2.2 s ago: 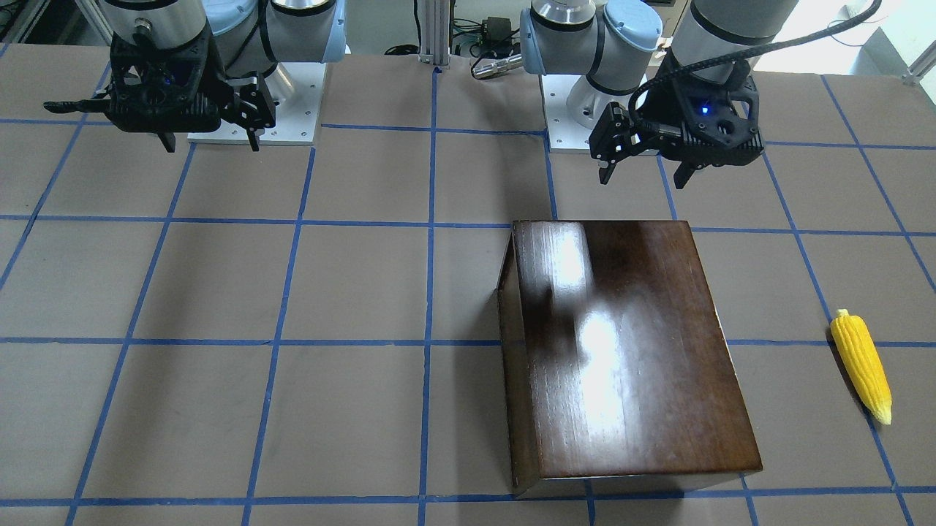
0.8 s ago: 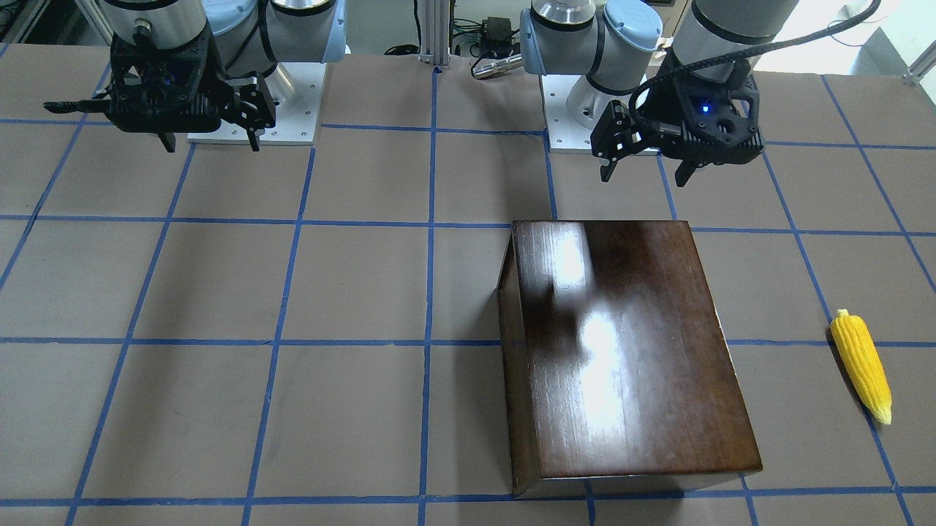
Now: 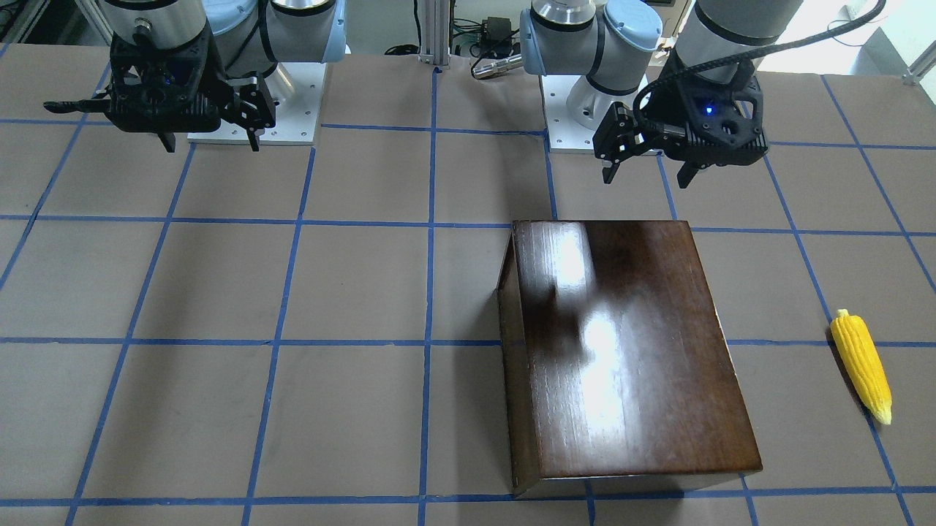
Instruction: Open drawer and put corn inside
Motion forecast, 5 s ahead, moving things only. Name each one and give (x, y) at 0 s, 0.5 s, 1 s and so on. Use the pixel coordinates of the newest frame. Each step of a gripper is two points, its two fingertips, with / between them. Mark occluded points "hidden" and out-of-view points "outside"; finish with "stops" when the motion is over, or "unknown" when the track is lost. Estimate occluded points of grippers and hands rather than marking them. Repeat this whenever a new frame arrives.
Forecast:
robot's left gripper: (675, 185)/(607, 181) (710, 194)/(643, 193) (812, 204)/(750, 206) (865, 244)/(806, 243) (840, 296)/(787, 296) (806, 326)/(759, 323) (778, 341)/(737, 334) (754, 350)/(712, 340) (747, 357)/(706, 348) stops

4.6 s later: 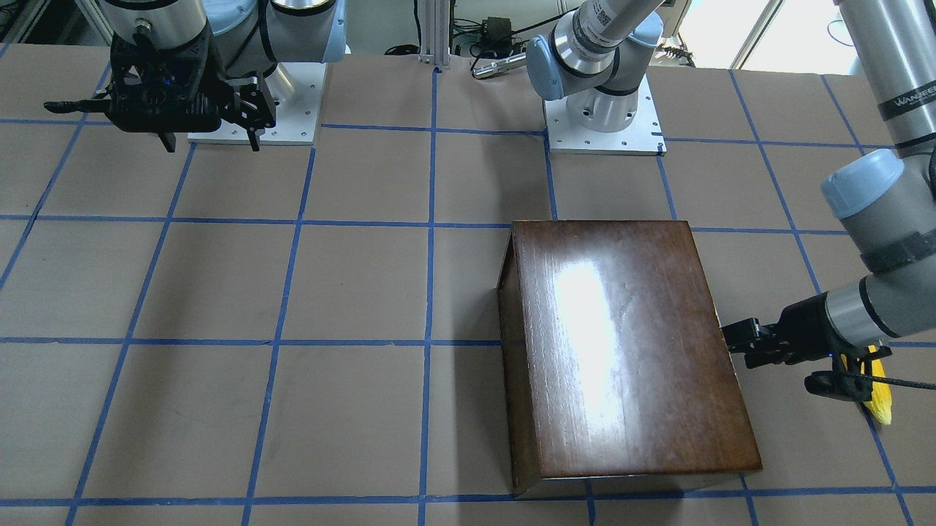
wooden drawer with white handle: hidden (654, 348) (681, 348) (711, 348) (725, 348) (730, 348) stops
robot's left gripper: (742, 361)/(702, 353) (751, 362)/(711, 354) (780, 356)/(743, 351) (804, 348)/(767, 347) (822, 347)/(786, 346) (834, 343)/(799, 343) (887, 329)/(841, 330) (930, 333)/(875, 332) (917, 347)/(863, 342) (895, 354)/(845, 349) (876, 359)/(828, 354)

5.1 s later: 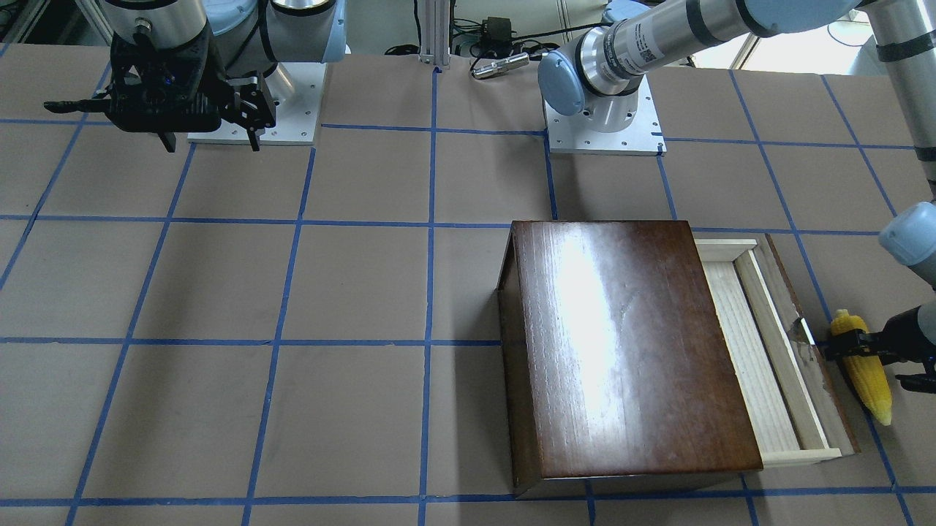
yellow corn cob: (861, 365) (863, 365) (864, 365) (872, 362) (900, 349) (880, 333) (858, 320) (825, 323) (792, 326) (777, 332) (763, 339)
robot's left gripper: (875, 360)/(828, 355) (875, 362)/(829, 357) (861, 362)/(839, 360) (863, 362)/(841, 360) (877, 348)/(873, 348) (880, 326)/(876, 326) (816, 323)/(813, 323) (768, 323)/(764, 323) (775, 325)/(753, 324) (800, 322)/(740, 320) (807, 304)/(743, 302)

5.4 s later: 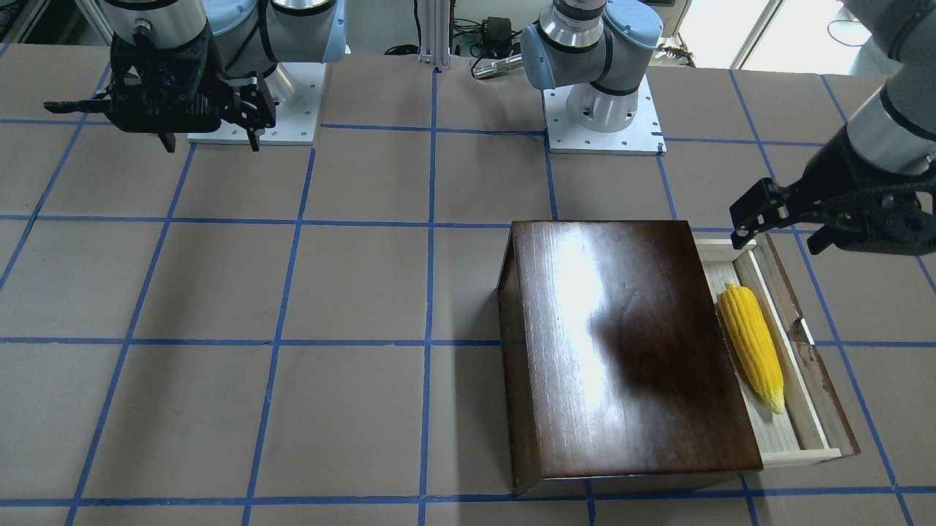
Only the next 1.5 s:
robot's left gripper: (804, 250)/(734, 246) (723, 224)/(651, 221) (680, 212)/(607, 206) (680, 205)/(607, 199)

